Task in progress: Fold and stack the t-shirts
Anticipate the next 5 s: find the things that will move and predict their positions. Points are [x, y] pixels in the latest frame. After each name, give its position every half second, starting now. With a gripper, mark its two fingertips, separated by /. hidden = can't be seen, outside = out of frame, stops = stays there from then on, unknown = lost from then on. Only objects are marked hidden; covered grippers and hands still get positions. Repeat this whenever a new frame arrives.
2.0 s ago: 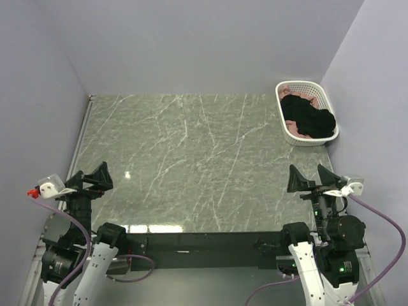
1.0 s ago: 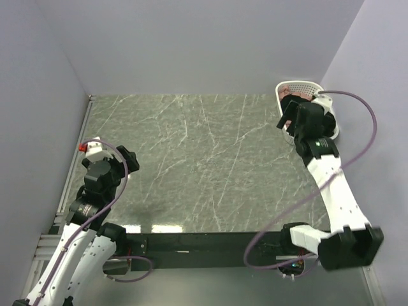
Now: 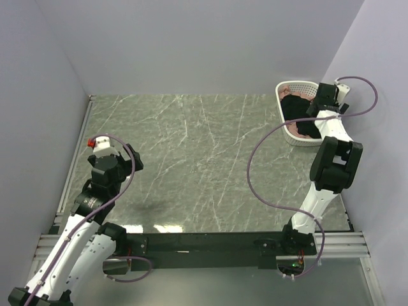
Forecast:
black t-shirt: [307, 116] [307, 116] [307, 116] [307, 116] hidden hidden hidden hidden [185, 156] stops
robot's left gripper: [116, 160]/[138, 153] [118, 159]/[141, 153] [121, 159]/[143, 153] [121, 159]/[143, 153] [121, 159]/[143, 154] [117, 158]/[140, 152] [114, 159]/[136, 153] [110, 160]/[132, 152] [127, 169]/[147, 160] [136, 187]/[152, 173] [140, 189]/[153, 173]
robot's right gripper: [318, 114]/[333, 122] [326, 108]/[340, 113] [329, 114]/[337, 117] [330, 119]/[332, 119] [336, 109]/[336, 109] [319, 70]/[320, 70] [226, 79]/[227, 79] [144, 140]/[155, 136] [233, 141]/[246, 144] [238, 161]/[248, 165] [231, 160]/[237, 163]

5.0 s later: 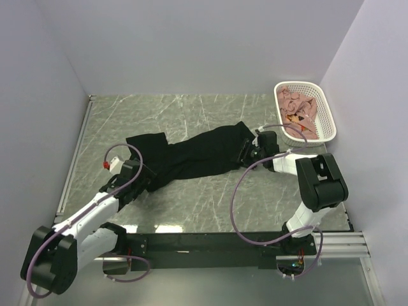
black t-shirt: [185, 156] [187, 158] [193, 163] [189, 148] [190, 147] [191, 147] [191, 147] [192, 147] [196, 148] [196, 148] [182, 164]
robot's left gripper: [140, 189]/[153, 173] [144, 179]/[144, 179] [121, 149]/[122, 148] [133, 109]/[144, 104] [142, 145]/[157, 137] [160, 164]/[174, 156] [170, 163]/[172, 162] [170, 163]/[170, 163] [160, 161]/[170, 154] [165, 156]/[170, 152] [154, 180]/[154, 180]
robot's right gripper: [231, 160]/[237, 163] [233, 164]/[233, 164] [240, 160]/[240, 160] [236, 129]/[243, 132] [229, 156]/[239, 158] [217, 166]/[231, 165] [228, 171]/[231, 171] [266, 152]/[266, 152] [240, 146]/[251, 148] [209, 164]/[219, 161] [217, 174]/[227, 171]

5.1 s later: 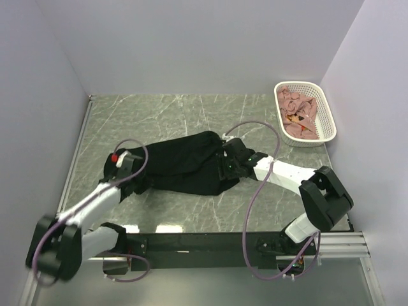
black t-shirt: [180, 166] [177, 170] [177, 170] [177, 170] [177, 170] [177, 170] [177, 170] [177, 170] [177, 170] [175, 170] [160, 171]
robot's left gripper: [151, 184]/[151, 184] [139, 186]/[150, 176] [167, 181]/[179, 171] [177, 180]/[188, 171] [178, 173]/[185, 167] [176, 172]/[182, 166] [172, 179]/[181, 169] [174, 180]/[181, 169] [176, 173]/[176, 172] [162, 163]/[162, 163] [128, 144]/[128, 144]
robot's right gripper: [219, 176]/[229, 174] [235, 175]/[244, 175] [230, 171]/[240, 172] [231, 176]/[240, 176] [232, 175]/[241, 175] [232, 175]/[241, 175] [231, 175]/[240, 175] [232, 177]/[240, 177] [232, 177]/[240, 177] [228, 177]/[237, 178] [229, 171]/[237, 173]

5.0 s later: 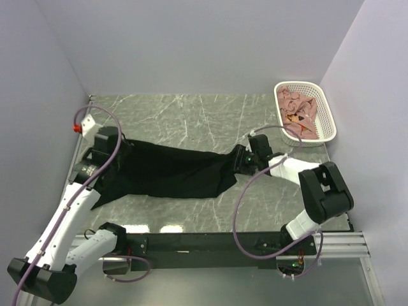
black t-shirt: [159, 171] [152, 161] [152, 162] [152, 163] [152, 164] [154, 166] [165, 126] [177, 89] [178, 132] [187, 152] [187, 152]
robot's left gripper: [126, 142]/[126, 142] [124, 100]/[124, 100] [123, 112]/[124, 112] [122, 118]/[122, 117] [117, 120]/[118, 120] [109, 130]/[109, 129] [109, 81]/[109, 81] [97, 37]/[97, 37] [128, 155]/[129, 154] [119, 187]/[132, 169] [129, 183]/[139, 171]
robot's right gripper: [230, 169]/[237, 171] [233, 138]/[242, 141] [233, 150]/[243, 151] [235, 150]/[246, 148] [235, 148]/[239, 147] [243, 153]/[243, 153] [263, 89]/[263, 89] [303, 63]/[303, 63] [267, 159]/[267, 159] [261, 180]/[269, 183] [249, 172]/[259, 174]

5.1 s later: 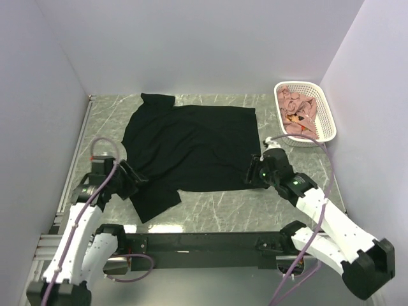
black t-shirt: [187, 152] [187, 152] [188, 158] [189, 161] [189, 161] [189, 161] [189, 163] [190, 166] [189, 166] [189, 166] [185, 167]
robot's left gripper: [138, 189]/[147, 179] [160, 198]/[169, 193] [175, 219]/[185, 214] [173, 208]/[186, 203] [157, 213]/[169, 206] [142, 187]/[153, 179] [130, 193]/[139, 186] [123, 187]/[135, 178] [127, 169]/[134, 163] [131, 133]/[135, 131] [124, 139]/[126, 137]
robot's right gripper: [242, 176]/[251, 177] [234, 183]/[243, 184] [234, 185]/[242, 185] [230, 191]/[239, 190] [230, 194]/[239, 193] [217, 192]/[226, 190] [208, 206]/[217, 202] [209, 212]/[219, 208] [232, 187]/[242, 187] [227, 188]/[234, 188] [227, 191]/[234, 191]

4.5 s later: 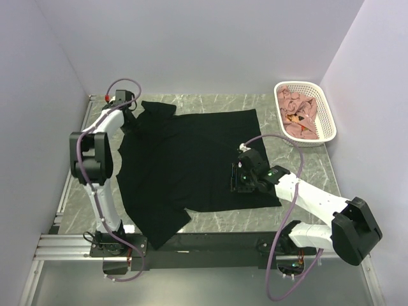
black t-shirt: [189, 166] [185, 167] [180, 168] [180, 168] [180, 168] [181, 168] [183, 166] [184, 163] stops
robot's left gripper: [132, 133]/[135, 130] [123, 139]/[125, 138] [115, 147]/[120, 143] [125, 113]/[129, 111] [144, 115]/[147, 114] [152, 115]/[155, 114] [159, 113]/[163, 111] [155, 109]/[161, 104] [150, 106]/[161, 97] [160, 107]/[172, 100] [128, 149]/[141, 138]
robot's right gripper: [227, 188]/[234, 188] [227, 191]/[234, 191] [228, 191]/[235, 191] [226, 187]/[233, 187] [225, 188]/[232, 188] [226, 189]/[233, 189] [227, 191]/[234, 191] [229, 192]/[236, 192] [234, 187]/[242, 187] [238, 184]/[246, 185] [247, 186]/[258, 188]

